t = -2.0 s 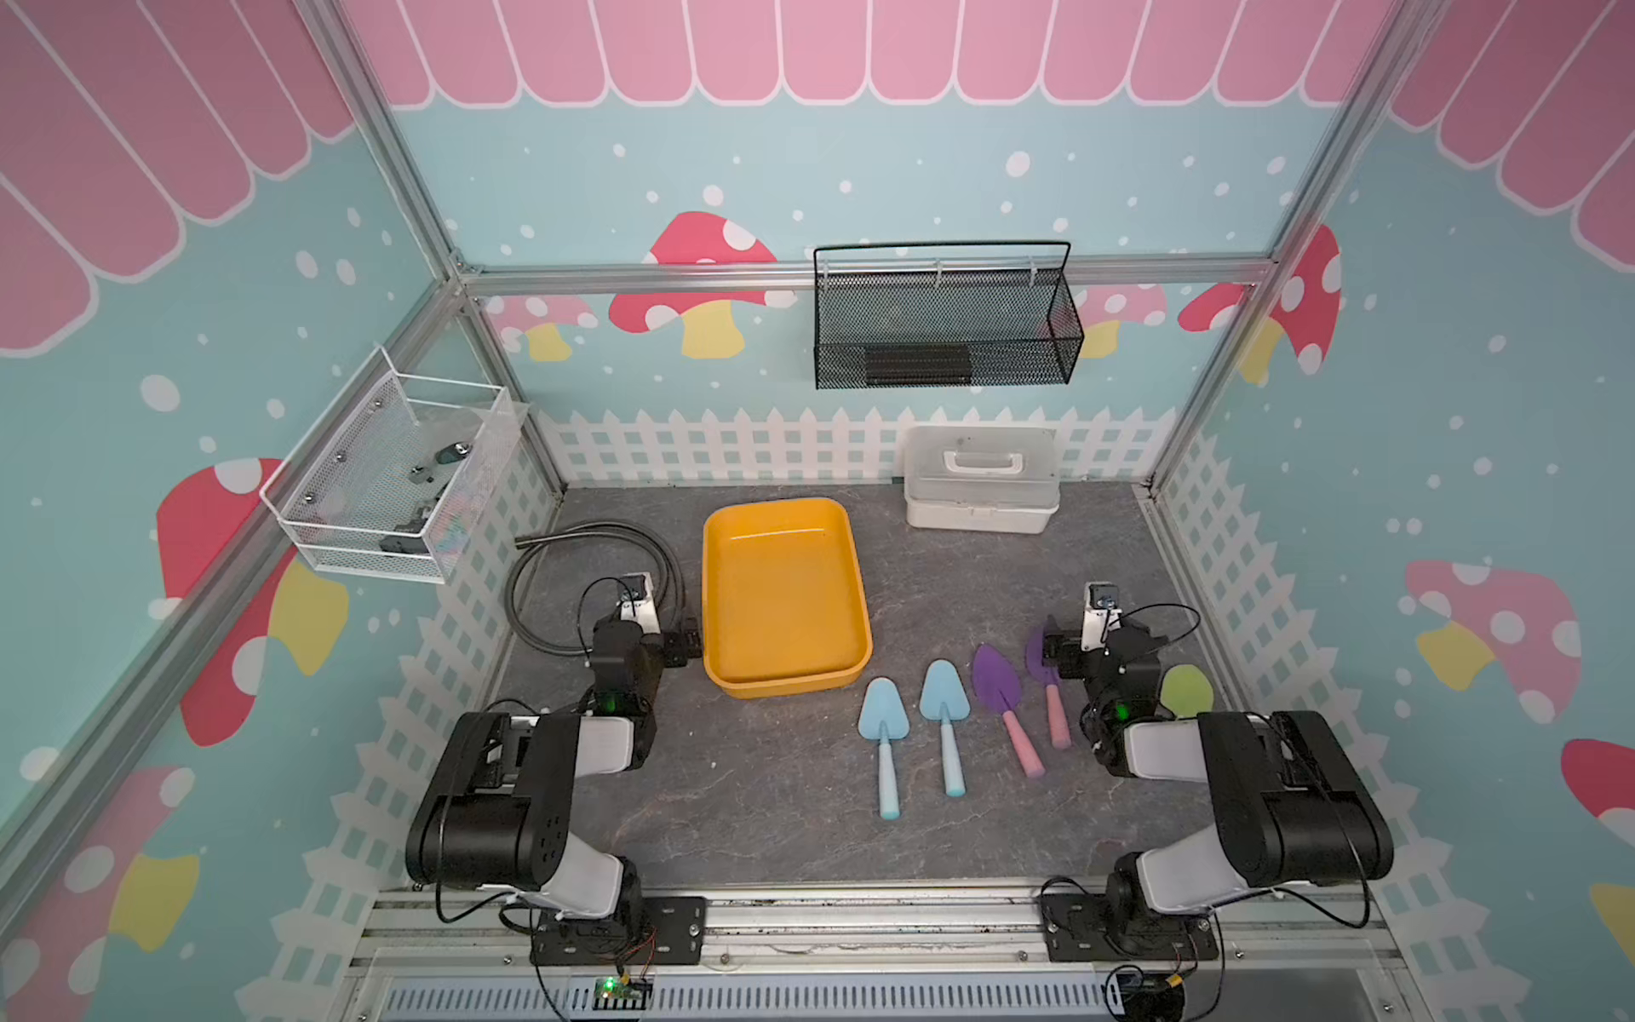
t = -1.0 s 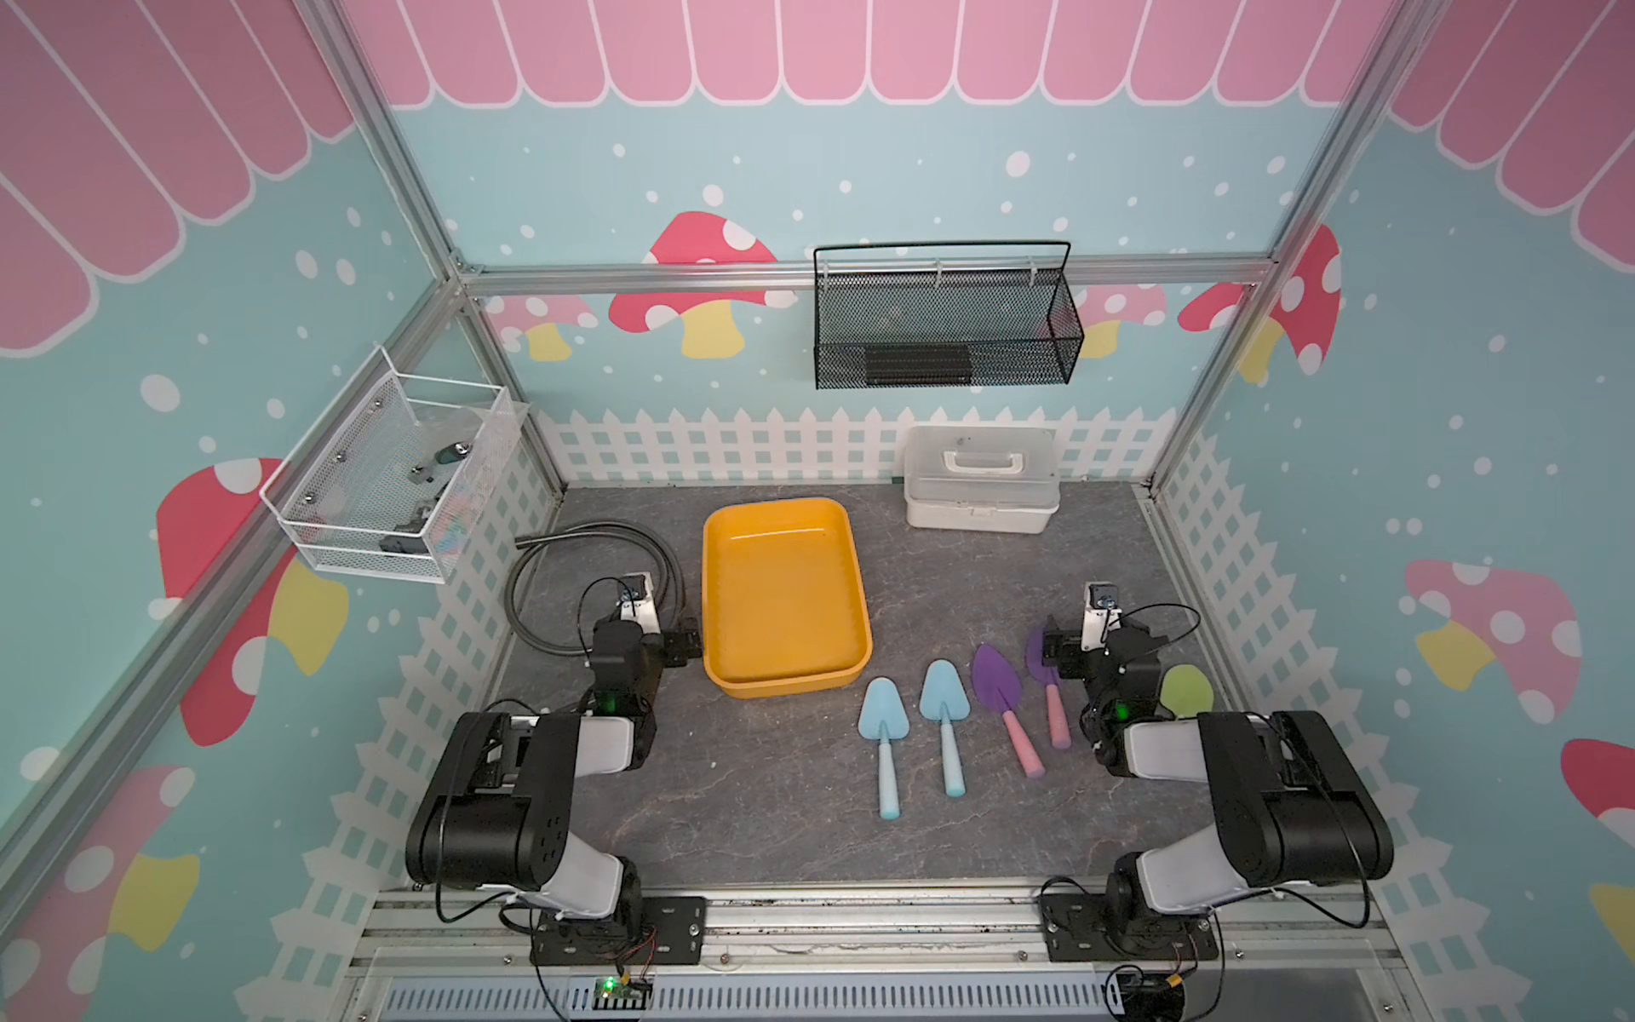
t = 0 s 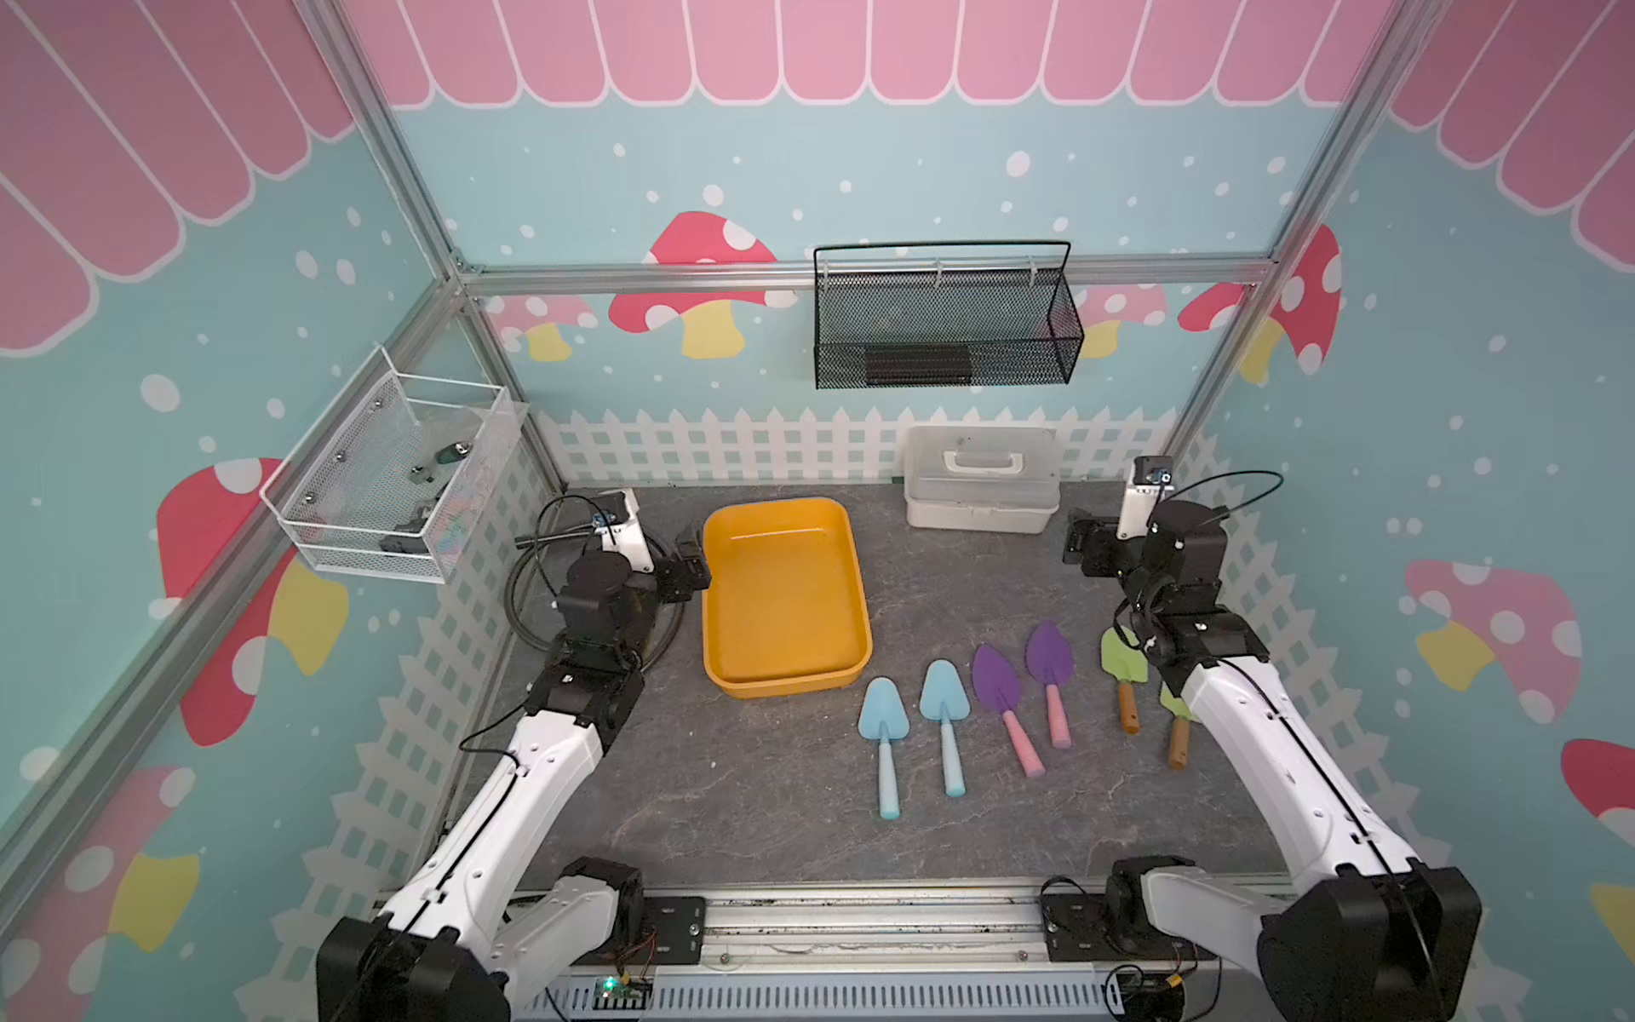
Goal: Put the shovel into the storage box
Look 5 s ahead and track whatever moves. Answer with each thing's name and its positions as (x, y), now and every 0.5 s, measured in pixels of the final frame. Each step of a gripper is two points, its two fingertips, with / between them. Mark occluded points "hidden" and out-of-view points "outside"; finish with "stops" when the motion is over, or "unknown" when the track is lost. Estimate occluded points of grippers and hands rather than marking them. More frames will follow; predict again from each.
light blue shovel: (884, 741) (884, 741) (884, 741) (884, 741) (884, 742) (884, 747) (883, 741) (860, 688) (823, 637) (810, 615) (805, 611)
robot's left gripper: (629, 534)/(696, 526) (653, 559)/(717, 551) (662, 568)/(726, 560) (663, 578)/(728, 571) (660, 581)/(726, 573) (659, 583)/(726, 576) (674, 587)/(739, 583) (714, 587)/(760, 587) (743, 594)/(783, 591) (754, 596)/(778, 590) (763, 587)/(773, 584)
robot's right gripper: (1071, 511)/(1140, 513) (966, 644)/(1021, 634) (900, 739)/(947, 720) (872, 774)/(912, 755) (873, 797)/(904, 781) (885, 801)/(903, 793) (901, 794)/(913, 788) (874, 730)/(887, 723) (842, 684)/(854, 676) (830, 664)/(842, 656) (827, 665)/(839, 657)

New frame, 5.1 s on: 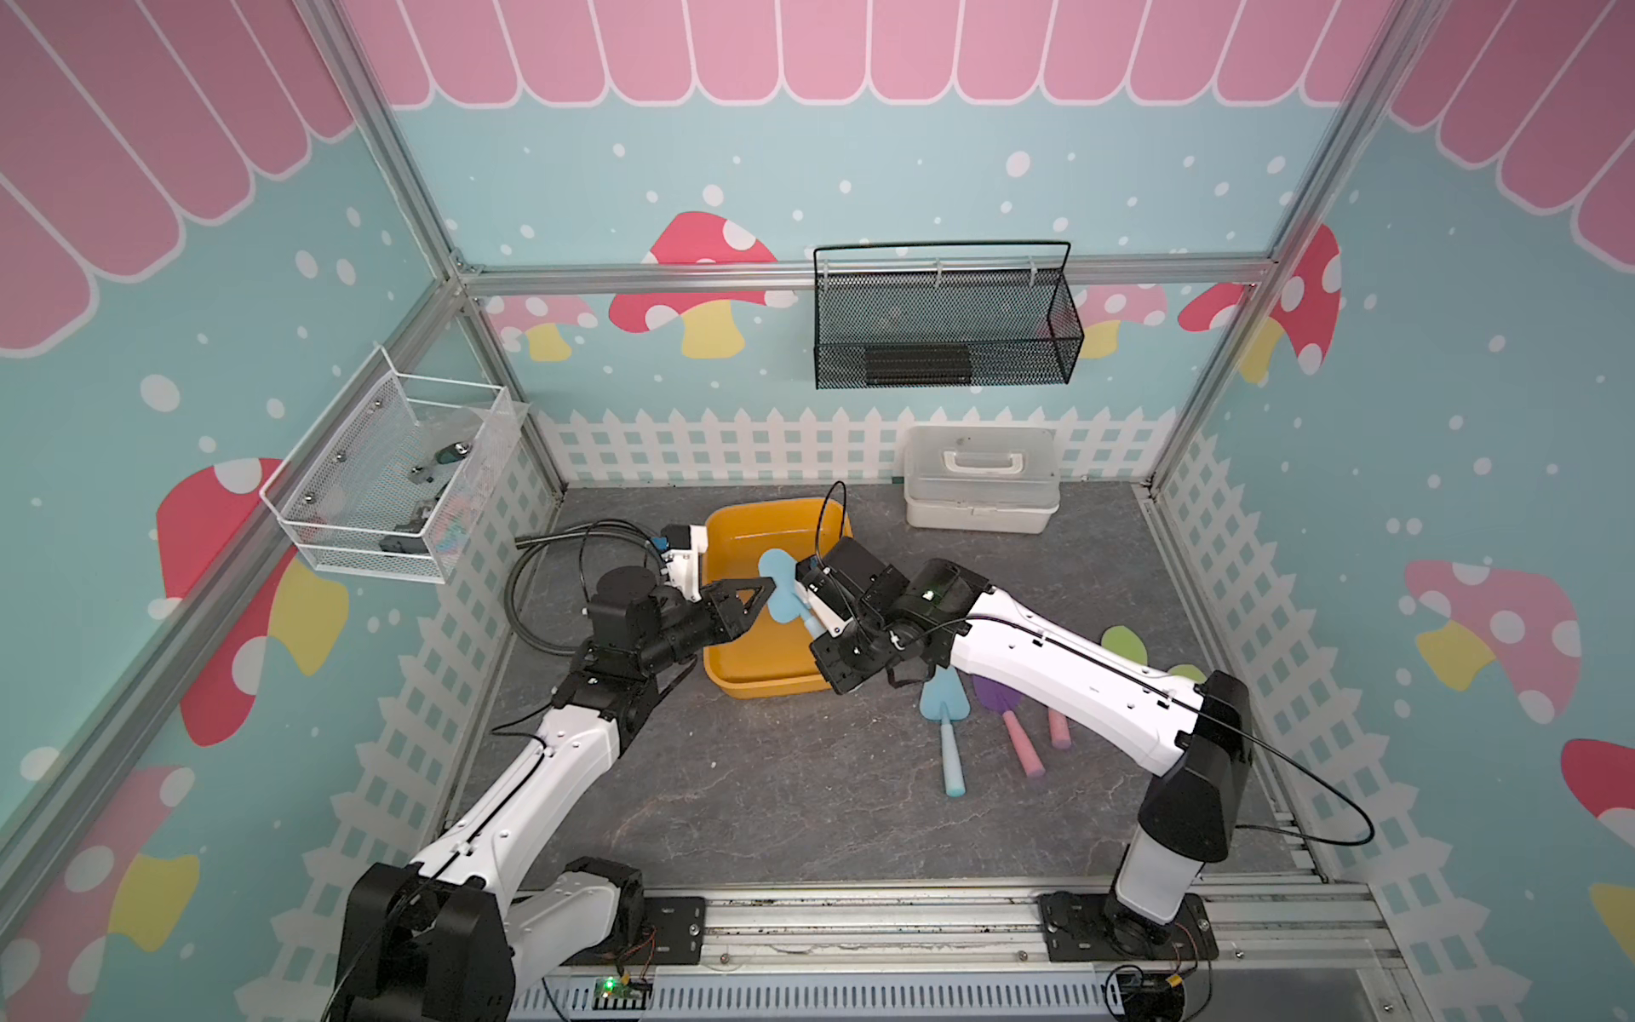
light blue shovel: (805, 611) (807, 587) (810, 563) (814, 550) (821, 579) (825, 598) stops
robot's left gripper: (766, 587)/(773, 584) (772, 586)/(773, 585) (771, 569)/(772, 568) (788, 523)/(789, 522) (802, 553)/(803, 553) (801, 569)/(808, 567) (794, 572)/(808, 568) (802, 505)/(819, 505) (786, 563)/(805, 562) (775, 562)/(795, 561) (769, 568)/(796, 567)
robot's right gripper: (826, 665)/(839, 657) (826, 664)/(839, 656) (821, 653)/(850, 633) (920, 639)/(957, 623) (968, 672)/(1007, 661) (966, 681)/(1005, 670) (959, 696)/(998, 685) (948, 763)/(985, 752) (929, 776)/(962, 766) (940, 777)/(956, 773) (950, 769)/(962, 765)

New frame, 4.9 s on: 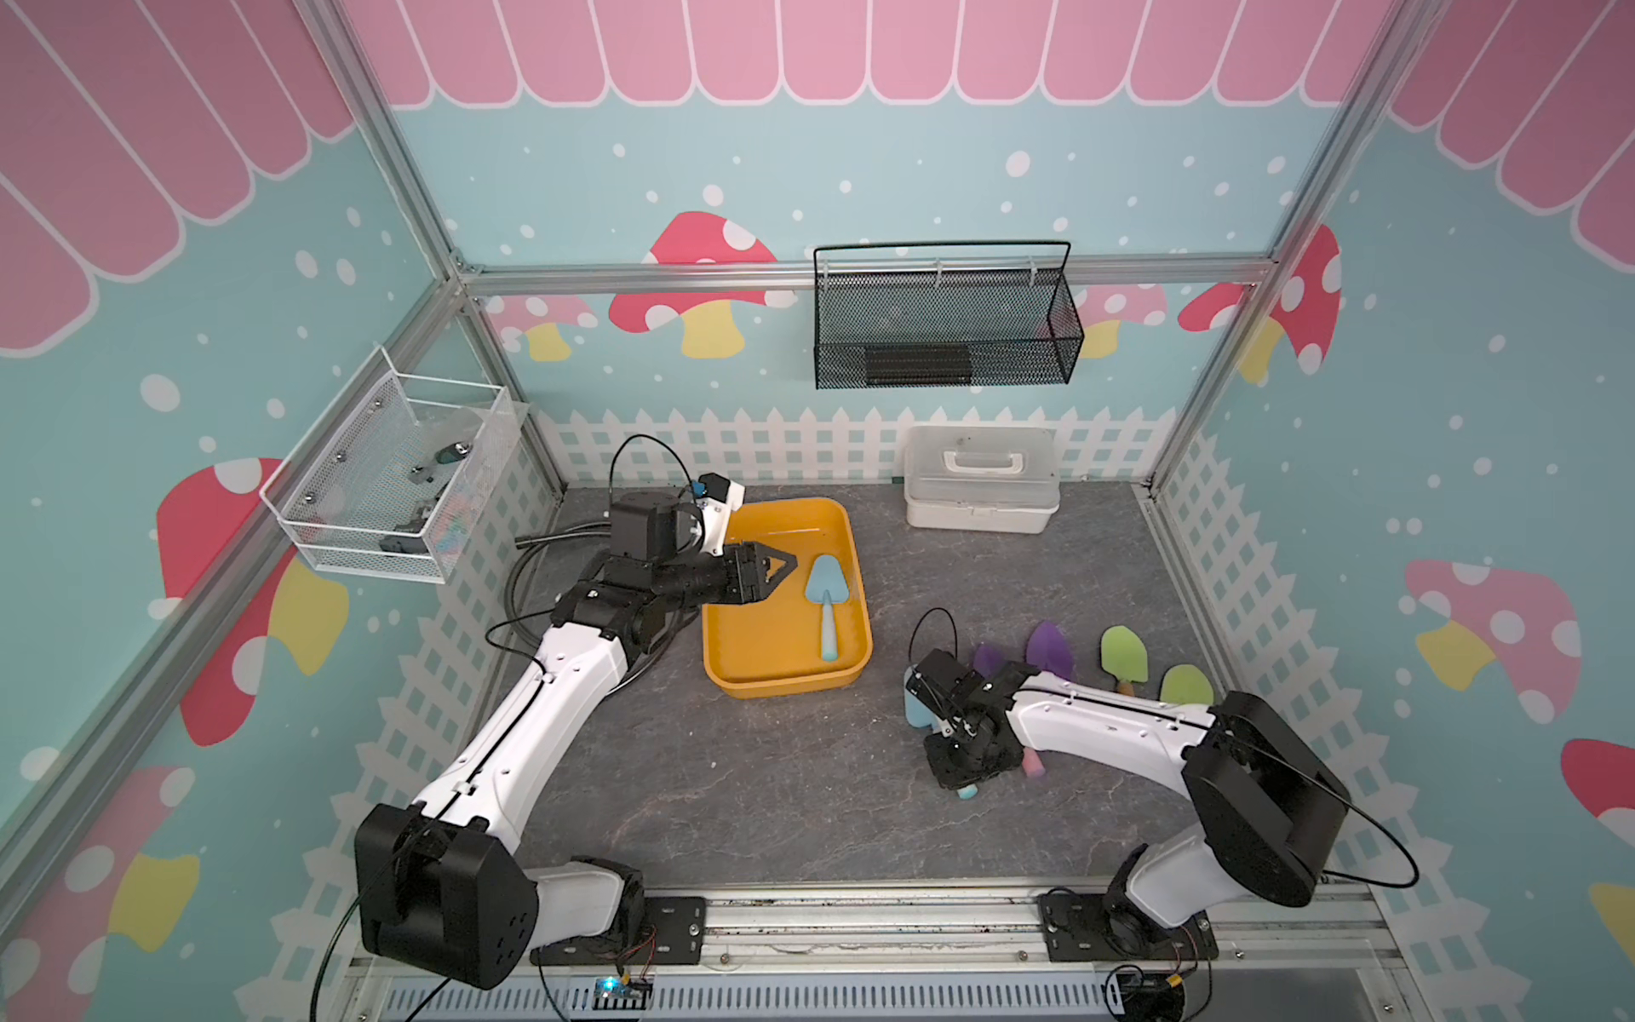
light blue shovel: (940, 728) (920, 653) (888, 616) (873, 609) (867, 610) (862, 592) (819, 566) (799, 582) (792, 608) stops
robot's left gripper: (770, 563)/(795, 562) (778, 584)/(809, 579) (818, 599)/(842, 594) (843, 602)/(857, 599) (851, 599)/(852, 599) (853, 586)/(854, 586) (790, 549)/(791, 548) (786, 570)/(788, 570) (779, 594)/(781, 594) (774, 598)/(788, 595) (762, 572)/(780, 570)
robot's right gripper: (948, 776)/(960, 773) (932, 711)/(945, 707) (899, 671)/(911, 667) (885, 671)/(897, 665) (881, 671)/(893, 665) (869, 660)/(897, 648) (924, 655)/(956, 642) (965, 704)/(998, 695) (976, 714)/(1009, 706) stops

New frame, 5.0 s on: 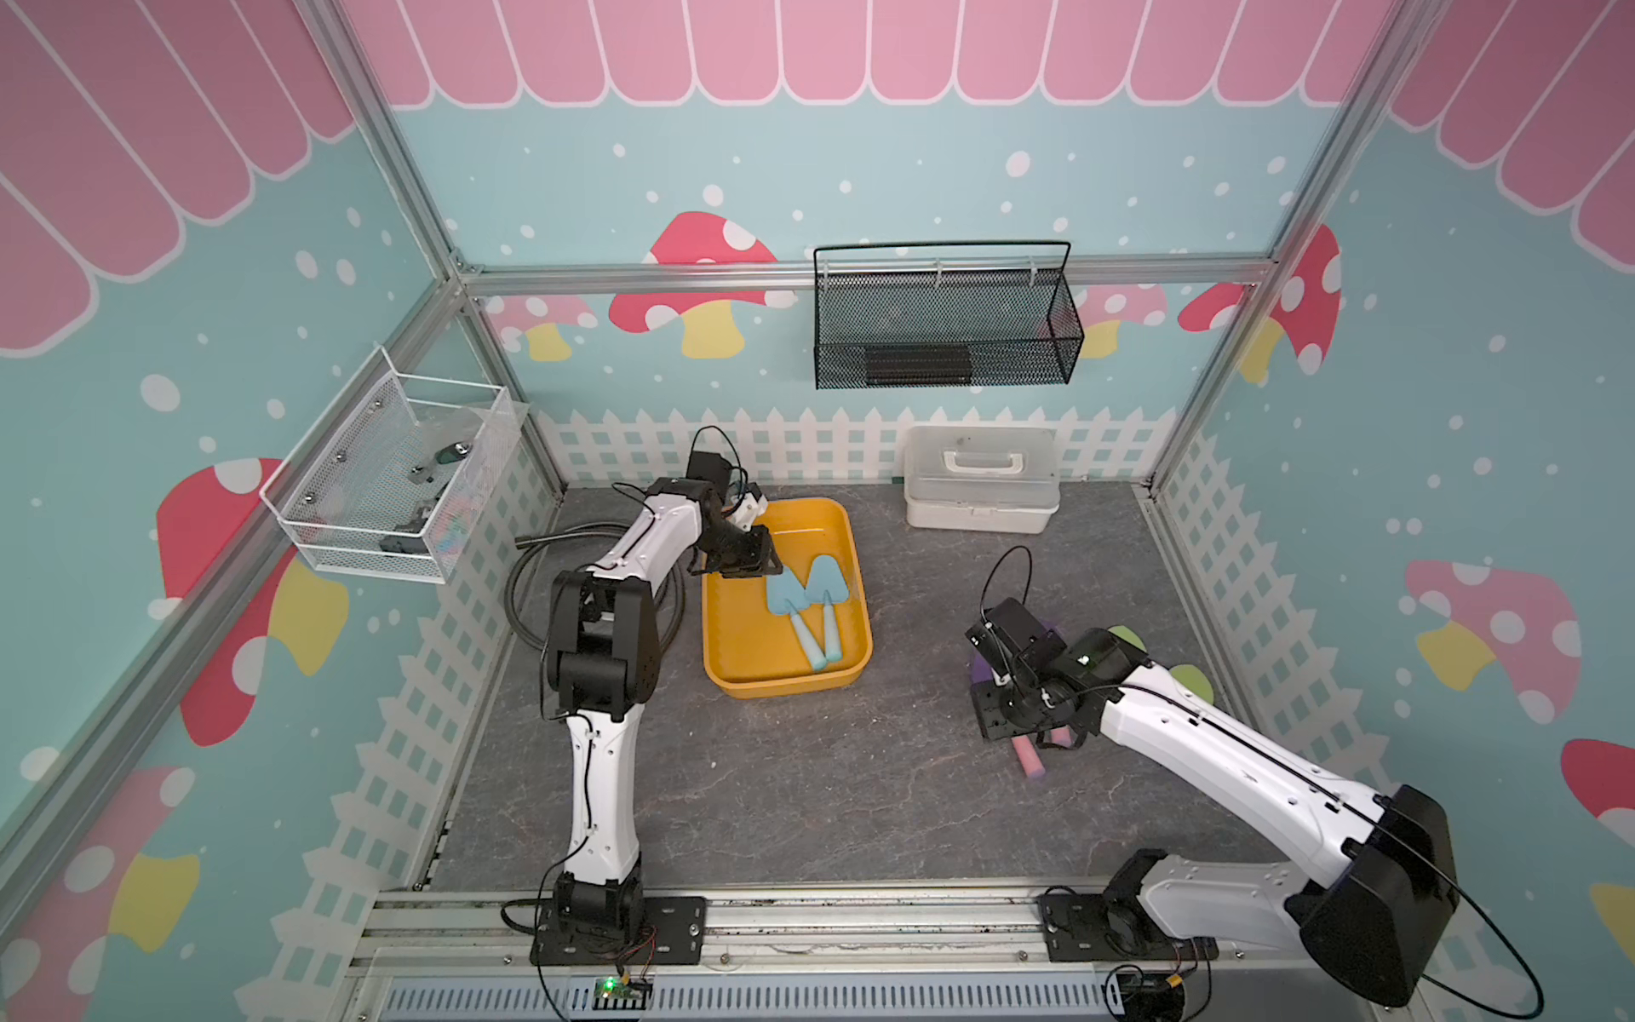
purple shovel with pink handle: (1007, 705) (1007, 705) (999, 708) (979, 684) (946, 638) (913, 616) (904, 615) (892, 607) (838, 580) (773, 577) (756, 598)
robot's left gripper: (762, 572)/(780, 570) (772, 526)/(792, 526) (771, 542)/(793, 541) (787, 564)/(810, 561) (851, 583)/(871, 580) (868, 593)/(883, 589) (879, 594)/(880, 593) (884, 594)/(885, 594) (795, 540)/(796, 540) (752, 561)/(753, 561) (738, 576)/(739, 576)
robot's right gripper: (981, 716)/(1018, 708) (989, 721)/(1026, 714) (998, 748)/(1018, 746) (1001, 748)/(1013, 746) (956, 678)/(968, 675) (915, 663)/(927, 659) (908, 665)/(920, 661) (894, 663)/(924, 652) (908, 645)/(946, 631) (933, 673)/(972, 659) (947, 684)/(986, 671)

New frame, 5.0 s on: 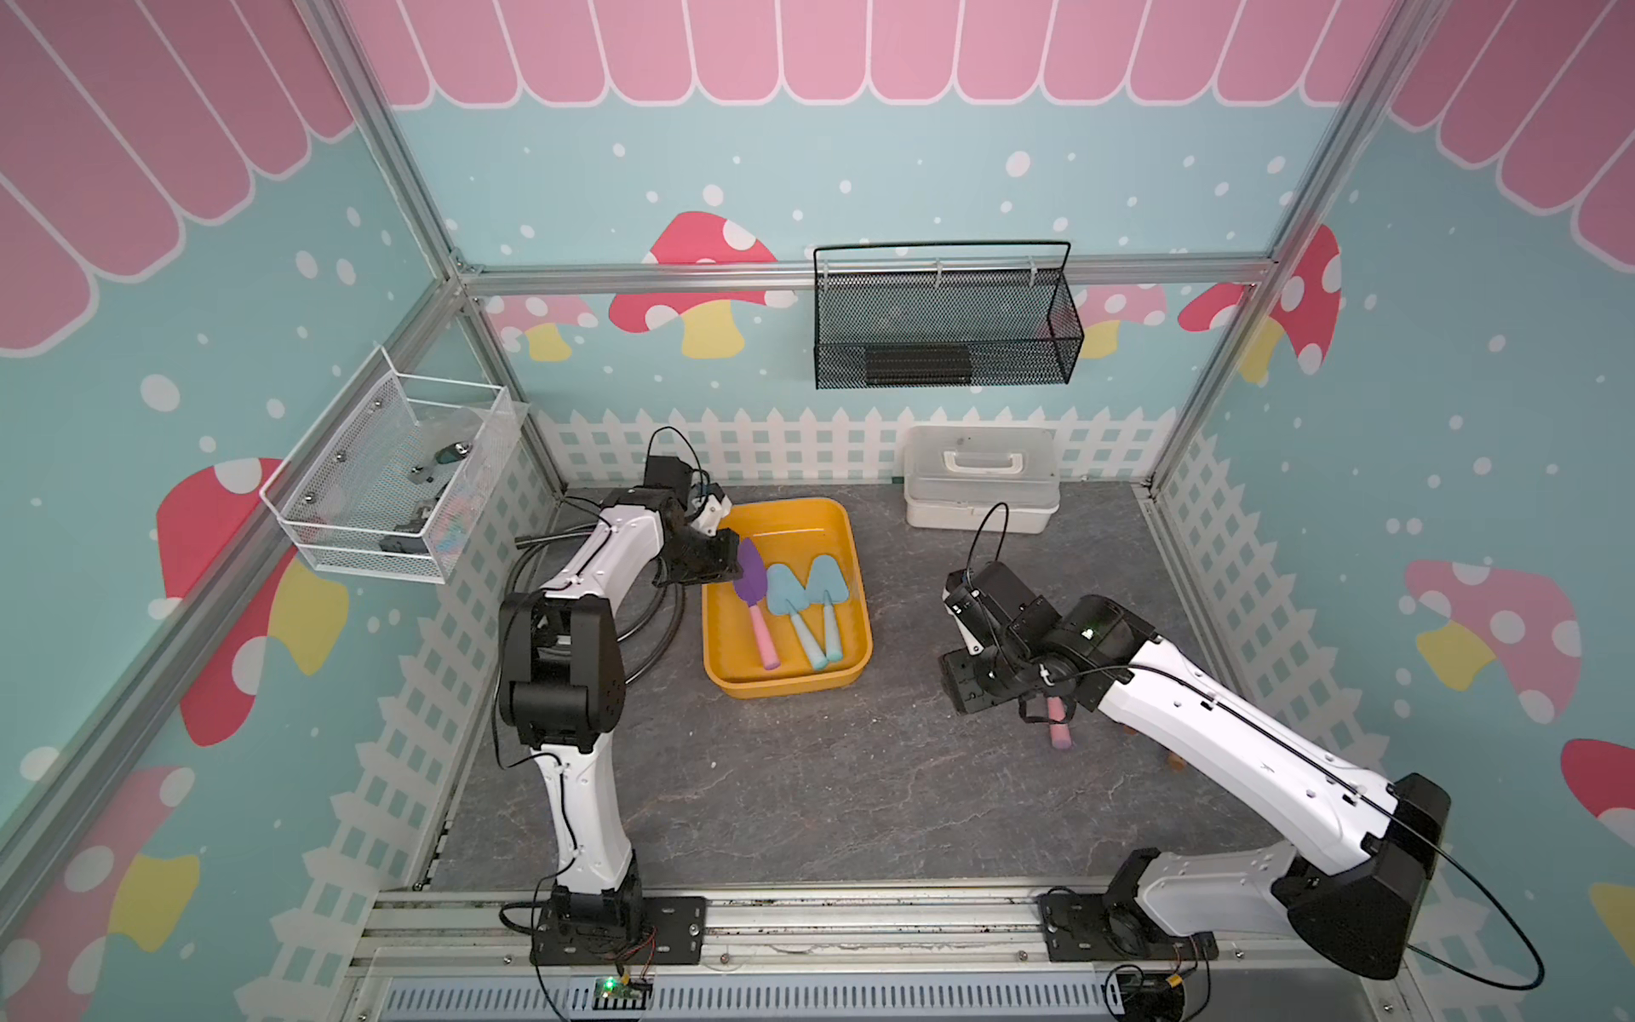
purple shovel with pink handle: (1050, 680) (1050, 680) (1050, 680) (1050, 680) (1050, 680) (1048, 680) (1040, 680) (1000, 652) (957, 637) (936, 634) (931, 634)
robot's left gripper: (738, 574)/(740, 574) (737, 590)/(738, 590) (731, 596)/(746, 595) (726, 576)/(746, 575) (790, 525)/(811, 524) (795, 560)/(815, 557) (802, 564)/(823, 559) (847, 587)/(867, 582) (890, 605)/(906, 600) (901, 608)/(908, 605) (905, 605)/(906, 605)
robot's right gripper: (946, 684)/(986, 671) (953, 685)/(992, 673) (962, 689)/(1002, 677) (975, 689)/(1018, 680) (1013, 705)/(1058, 705) (1028, 716)/(1066, 720) (1035, 714)/(1045, 716) (1005, 700)/(1016, 700) (956, 674)/(967, 671) (934, 677)/(945, 675) (931, 677)/(942, 674)

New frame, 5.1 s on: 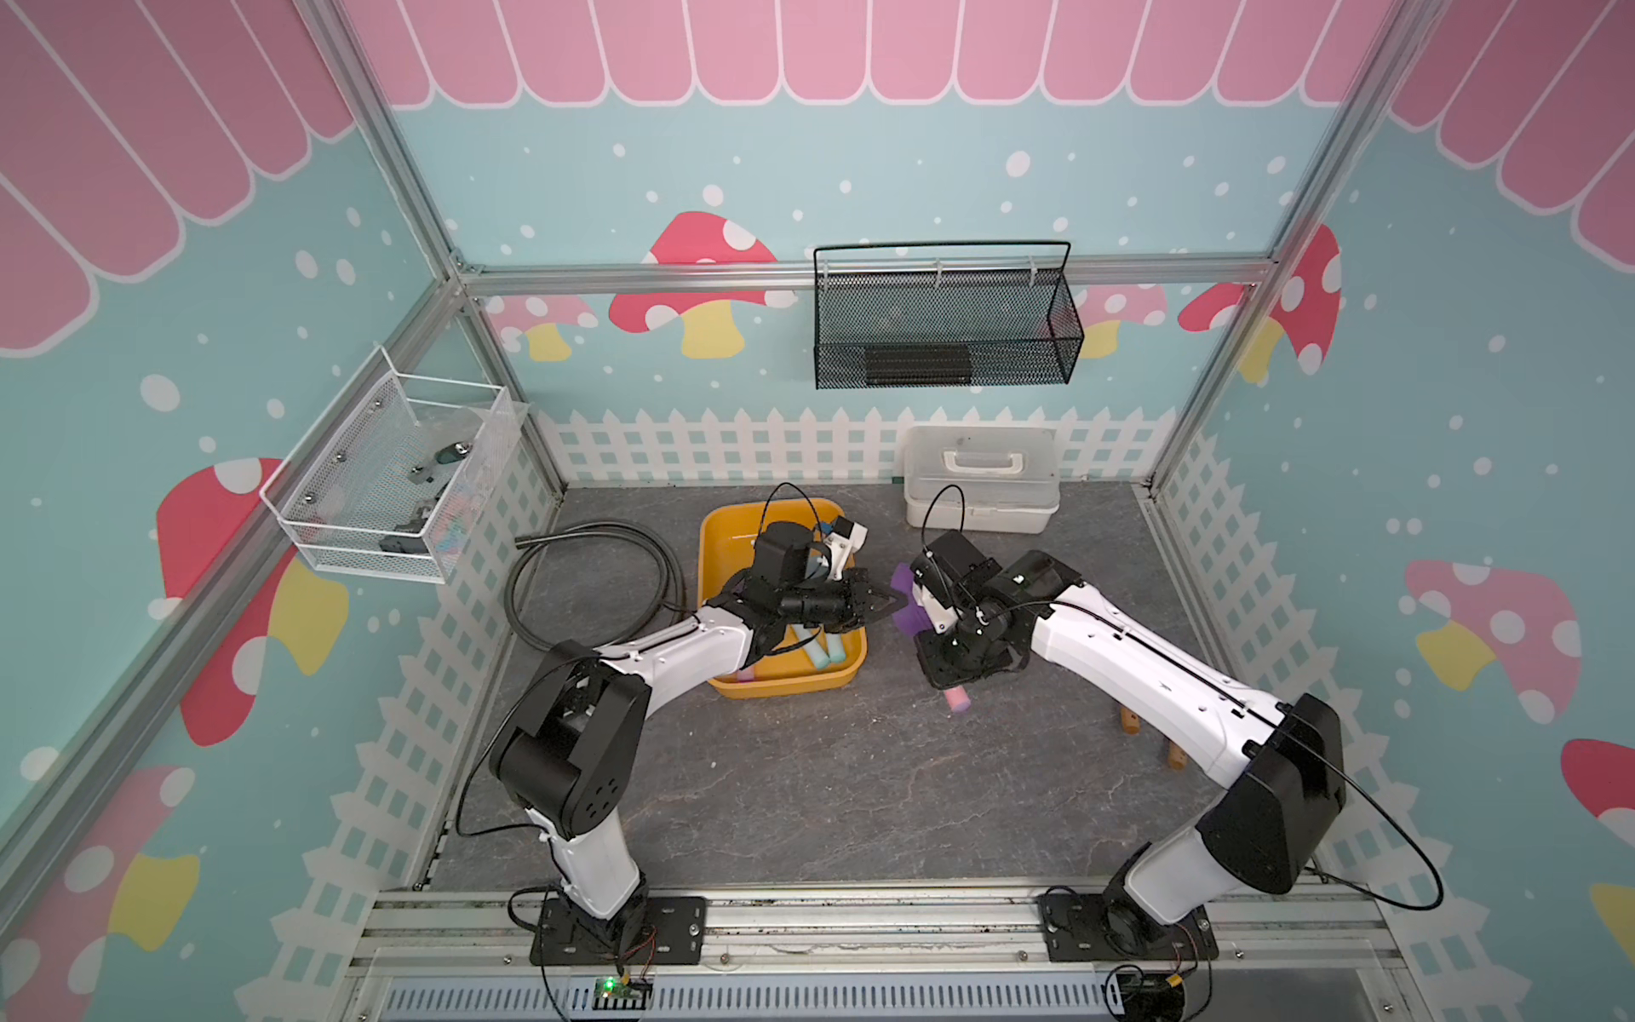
purple shovel with pink handle: (930, 634) (920, 623) (805, 554) (818, 590) (830, 598) stops
robot's left gripper: (905, 604)/(906, 603) (899, 591)/(900, 590) (783, 530)/(783, 530) (797, 565)/(799, 565) (816, 575)/(817, 575) (813, 580)/(823, 574) (799, 556)/(812, 549) (787, 517)/(802, 513) (786, 541)/(800, 537) (786, 538)/(801, 534) (799, 539)/(816, 534)
robot's right gripper: (932, 675)/(943, 672) (913, 651)/(937, 643) (940, 651)/(968, 642) (949, 660)/(977, 652) (954, 668)/(982, 659) (958, 671)/(987, 663) (991, 666)/(1029, 661) (1090, 698)/(1128, 708) (1110, 709)/(1146, 722) (1114, 719)/(1132, 726) (1107, 712)/(1119, 716)

